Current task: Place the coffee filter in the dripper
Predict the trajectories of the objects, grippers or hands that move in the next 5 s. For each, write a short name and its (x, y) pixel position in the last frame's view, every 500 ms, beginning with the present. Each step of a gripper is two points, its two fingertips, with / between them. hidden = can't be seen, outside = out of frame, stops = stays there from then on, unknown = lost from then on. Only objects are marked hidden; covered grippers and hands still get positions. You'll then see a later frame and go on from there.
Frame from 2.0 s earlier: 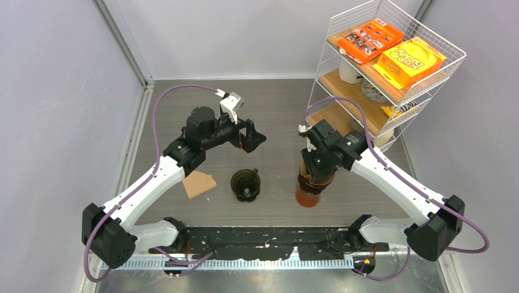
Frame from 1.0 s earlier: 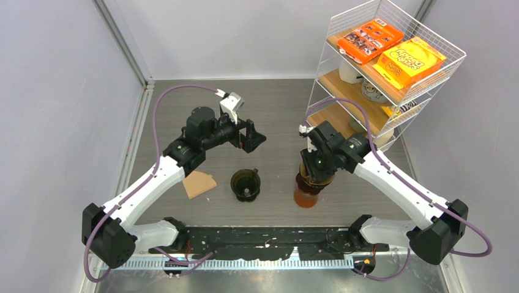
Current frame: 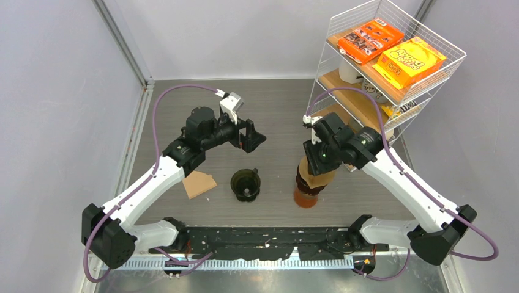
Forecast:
dark green dripper: (246, 185) (246, 185) (246, 185) (246, 185) (246, 185) (246, 185) (246, 185) (246, 185) (246, 185) (247, 185) (245, 170)
robot's left gripper: (248, 124)/(265, 136) (248, 124)/(265, 136) (247, 123)/(265, 136) (247, 123)/(265, 136) (247, 123)/(265, 136) (247, 123)/(265, 136) (247, 124)/(264, 136) (223, 135)/(245, 139) (218, 170)/(238, 171) (234, 182)/(244, 182) (236, 177)/(236, 177)
robot's right gripper: (310, 172)/(317, 169) (309, 160)/(323, 155) (307, 157)/(332, 148) (307, 157)/(333, 149) (306, 163)/(330, 155) (307, 162)/(332, 154) (311, 155)/(337, 147) (311, 127)/(339, 121) (286, 123)/(310, 112) (283, 122)/(307, 111) (279, 124)/(302, 115)

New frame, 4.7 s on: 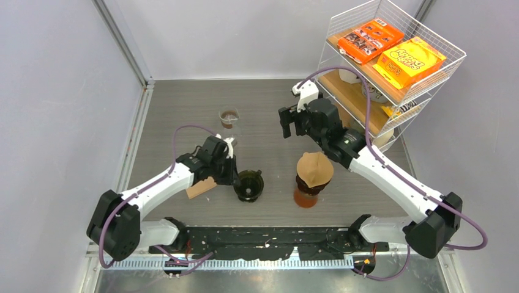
dark green dripper: (249, 185) (240, 155) (232, 125) (230, 113) (229, 108) stops
robot's left gripper: (239, 183)/(240, 183) (232, 169)/(232, 169) (220, 129)/(221, 129) (217, 94)/(218, 94) (218, 99)/(219, 99) (219, 102)/(219, 102) (220, 106)/(221, 106) (218, 107)/(221, 105) (215, 108)/(224, 103) (210, 108)/(230, 98) (190, 116)/(212, 106)
robot's right gripper: (281, 122)/(305, 111) (281, 124)/(304, 118) (281, 131)/(303, 126) (285, 134)/(306, 128) (286, 133)/(308, 128) (286, 133)/(308, 128) (287, 133)/(309, 127) (287, 133)/(309, 128) (288, 133)/(310, 128) (288, 132)/(311, 126) (288, 125)/(311, 121)

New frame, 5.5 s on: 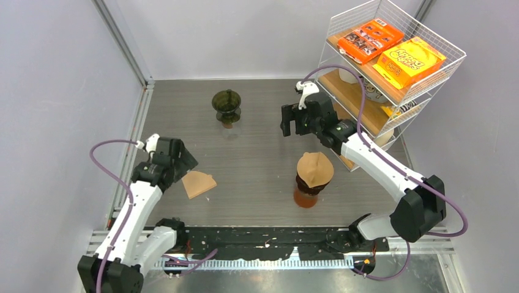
folded brown paper coffee filter: (197, 184) (198, 184) (200, 182) (207, 179) (220, 178) (225, 177) (228, 161) (245, 148) (253, 147) (251, 143) (250, 142)
robot's left gripper: (172, 179)/(191, 163) (189, 193)/(207, 180) (191, 192)/(207, 182) (196, 186)/(210, 178) (214, 184)/(225, 180) (219, 181)/(222, 180) (224, 169)/(227, 168) (243, 154)/(246, 155) (250, 152)/(253, 155) (246, 148)/(249, 150) (246, 146)/(249, 148)
robot's right gripper: (282, 126)/(304, 121) (282, 127)/(304, 121) (283, 126)/(305, 121) (285, 127)/(308, 121) (287, 128)/(310, 122) (287, 128)/(310, 122) (273, 136)/(292, 127) (263, 155)/(272, 139) (258, 162)/(264, 142) (258, 166)/(262, 150) (256, 168)/(258, 153)

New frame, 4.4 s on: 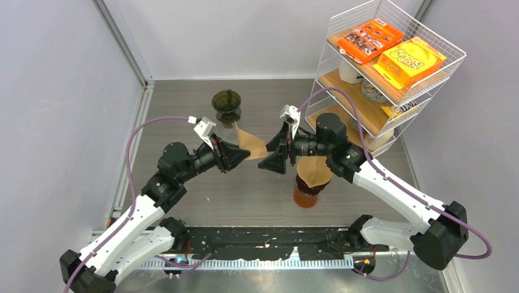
folded brown paper coffee filter: (251, 143) (250, 142) (250, 141) (248, 140) (248, 136) (249, 137) (247, 137) (248, 137) (252, 137) (255, 146) (256, 153)
robot's left gripper: (246, 148)/(249, 151) (245, 146)/(249, 148) (248, 146)/(251, 149) (247, 145)/(252, 149) (236, 139)/(251, 151) (234, 140)/(247, 152) (248, 144)/(252, 158) (248, 145)/(250, 151) (250, 144)/(250, 144) (252, 151)/(252, 151) (253, 158)/(253, 159)
robot's right gripper: (258, 165)/(263, 149) (257, 168)/(258, 154) (255, 159)/(259, 148) (257, 153)/(257, 153) (258, 149)/(258, 149) (262, 152)/(263, 152) (261, 152)/(261, 151) (263, 148)/(263, 148) (264, 151)/(266, 148) (281, 141)/(300, 129) (276, 154)/(292, 137)

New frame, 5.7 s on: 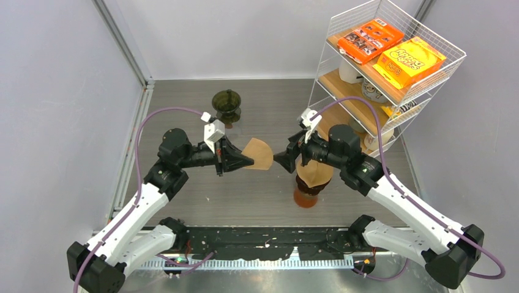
robot's right gripper: (273, 157)/(288, 139) (272, 161)/(284, 143) (274, 164)/(285, 143) (273, 168)/(283, 147) (272, 167)/(283, 147) (269, 160)/(282, 143) (267, 153)/(280, 137) (273, 157)/(287, 139) (281, 169)/(294, 147) (279, 163)/(292, 139) (277, 164)/(288, 139)

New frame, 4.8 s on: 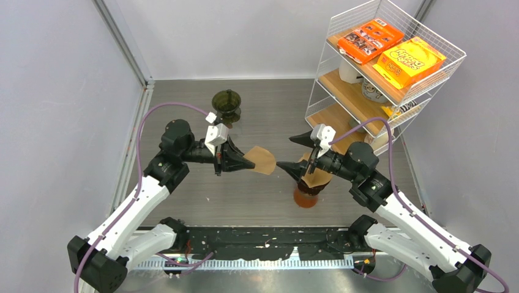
folded brown paper coffee filter: (260, 160) (260, 159) (260, 152) (260, 152) (260, 152) (261, 156) (263, 165) stops
robot's right gripper: (277, 162)/(289, 138) (276, 164)/(287, 140) (278, 158)/(292, 137) (276, 156)/(290, 136) (276, 158)/(288, 137) (267, 163)/(276, 142) (261, 163)/(264, 141) (261, 167)/(261, 152) (259, 167)/(259, 166) stops

